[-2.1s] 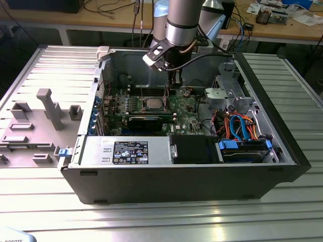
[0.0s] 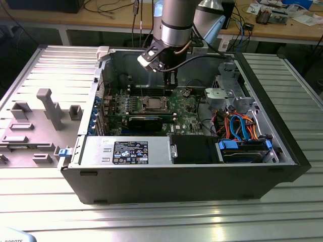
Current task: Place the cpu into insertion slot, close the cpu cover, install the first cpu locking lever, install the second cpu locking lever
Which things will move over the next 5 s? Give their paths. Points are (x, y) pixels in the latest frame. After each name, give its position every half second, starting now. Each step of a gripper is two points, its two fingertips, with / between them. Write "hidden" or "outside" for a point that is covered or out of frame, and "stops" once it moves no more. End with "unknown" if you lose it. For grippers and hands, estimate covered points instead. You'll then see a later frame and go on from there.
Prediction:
metal CPU socket cover: (165, 97) (164, 97) (163, 98) (162, 98) (162, 98) (162, 98) (160, 98) (158, 100) (155, 101) stops
gripper: (168, 94)/(168, 94) (161, 95)/(161, 95) (160, 96)/(160, 96) (160, 96)/(160, 96) (160, 96)/(160, 96) (159, 96)/(159, 96) (158, 97)/(158, 96) (154, 99)/(154, 99) (149, 101)/(149, 100) stops

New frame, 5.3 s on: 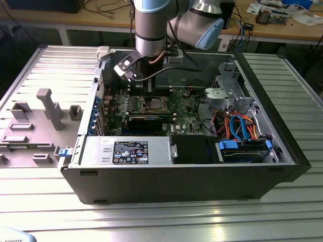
gripper: (148, 101)/(148, 101) (147, 102)/(147, 102) (148, 103)/(148, 103) (148, 101)/(148, 101) (152, 101)/(152, 101) (155, 102)/(155, 101) (155, 102)/(155, 101) (155, 102)/(155, 101) (155, 101)/(155, 101) (156, 99)/(156, 99) (156, 98)/(156, 98)

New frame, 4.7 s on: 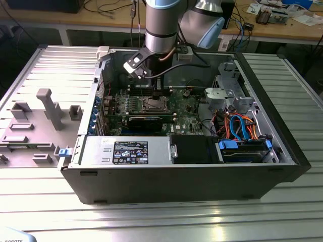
gripper: (156, 99)/(156, 99) (156, 97)/(156, 97) (156, 95)/(156, 94) (156, 92)/(156, 92) stops

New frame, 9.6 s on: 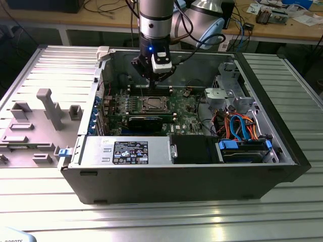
gripper: (153, 89)/(152, 89) (152, 89)/(152, 89) (152, 89)/(152, 89) (149, 89)/(149, 89) (148, 89)/(148, 88) (146, 88)/(146, 88) (145, 89)/(145, 89) (145, 89)/(145, 89) (145, 89)/(145, 89) (143, 89)/(143, 89) (141, 89)/(141, 89)

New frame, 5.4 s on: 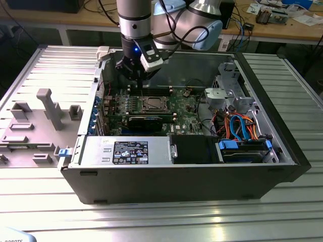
thin metal CPU locking lever: (141, 89) (141, 89) (141, 89) (142, 89) (142, 88) (142, 88) (142, 88) (143, 88) (145, 89) (149, 91) (152, 92)
gripper: (140, 89)/(140, 89) (139, 89)/(139, 89) (137, 89)/(137, 89) (137, 84)/(137, 84) (139, 84)/(138, 84) (139, 84)/(139, 84) (139, 84)/(139, 84) (140, 84)/(139, 84) (141, 84)/(141, 84) (144, 84)/(144, 84) (146, 84)/(145, 84)

